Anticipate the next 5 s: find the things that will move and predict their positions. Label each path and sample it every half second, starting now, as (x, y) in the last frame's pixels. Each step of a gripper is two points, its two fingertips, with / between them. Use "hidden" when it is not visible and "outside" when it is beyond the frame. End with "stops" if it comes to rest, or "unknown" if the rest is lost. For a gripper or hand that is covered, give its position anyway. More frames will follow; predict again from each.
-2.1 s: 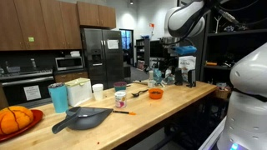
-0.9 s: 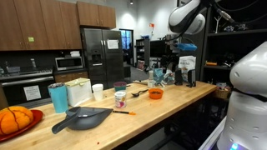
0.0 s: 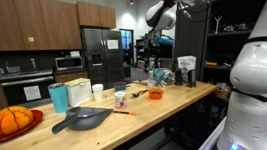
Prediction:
gripper: (155, 65)/(147, 65) (148, 66)/(140, 68) (148, 66)/(140, 68) (148, 66)/(140, 68) (144, 68)/(137, 71) (137, 73)/(130, 76) (129, 76)/(123, 79) (126, 77)/(120, 81) (122, 78)/(116, 82) (123, 79)/(117, 84) (123, 80)/(118, 85)

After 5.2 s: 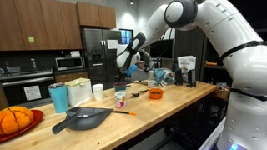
black plastic spoon: (121, 86) (120, 86) (119, 85) (119, 84) (120, 79) (126, 73) (141, 71) (156, 68) (161, 68) (159, 73) (159, 79)
gripper: (123, 81)/(118, 85) (123, 85)/(121, 86) (123, 85)/(122, 85) (122, 84)/(122, 85) (120, 77)/(120, 78) (128, 70)/(127, 70) (145, 68)/(145, 68) (163, 63)/(162, 63) (167, 62)/(167, 61) (162, 71)/(162, 71) (162, 75)/(162, 74)

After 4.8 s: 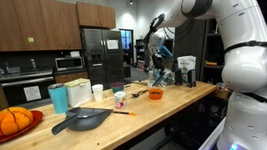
black plastic spoon: (159, 78) (160, 79) (161, 79) (162, 80) (163, 81) (163, 81) (162, 81) (162, 84) (162, 85) stops
gripper: (163, 75)/(162, 75) (162, 75)/(161, 75) (164, 76)/(163, 75) (168, 76)/(167, 76) (169, 78)/(168, 78) (167, 77)/(166, 77) (164, 77)/(164, 76) (165, 80)/(164, 80) (165, 81)/(165, 81) (166, 81)/(165, 81) (165, 83)/(164, 83)

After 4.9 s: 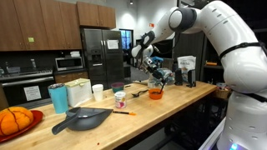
black plastic spoon: (162, 87) (161, 87) (160, 88) (158, 88) (156, 87) (154, 87) (155, 86) (157, 85) (158, 85) (158, 86) (158, 88)
gripper: (165, 82)/(164, 83) (165, 84)/(164, 84) (161, 85)/(161, 85) (159, 85)/(159, 86) (158, 85)/(157, 86) (155, 85)/(155, 85) (156, 83)/(155, 83) (161, 82)/(160, 82) (161, 82)/(160, 82) (157, 85)/(157, 85) (160, 86)/(160, 86)

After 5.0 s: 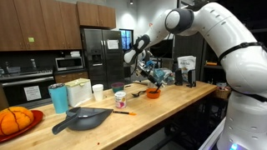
black plastic spoon: (158, 88) (158, 87) (157, 87) (151, 87) (146, 88) (145, 90) stops
orange bowl with dark contents: (153, 93) (153, 93) (153, 93) (149, 92) (144, 92) stops
gripper: (160, 86)/(160, 86) (163, 84)/(163, 84) (160, 83)/(160, 83) (154, 85)/(154, 85) (148, 86)/(148, 86) (148, 86)/(148, 86) (154, 85)/(153, 85) (156, 81)/(155, 81) (151, 79)/(150, 81) (149, 82)/(147, 84) (152, 82)/(150, 84)

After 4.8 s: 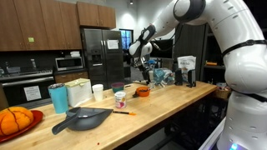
gripper: (150, 82)/(149, 84) (154, 83)/(153, 85) (153, 84)/(153, 86) (151, 84)/(152, 86) (146, 82)/(145, 82) (140, 74)/(138, 73) (140, 75)/(138, 75) (143, 79)/(140, 79) (147, 85)/(146, 86) stops

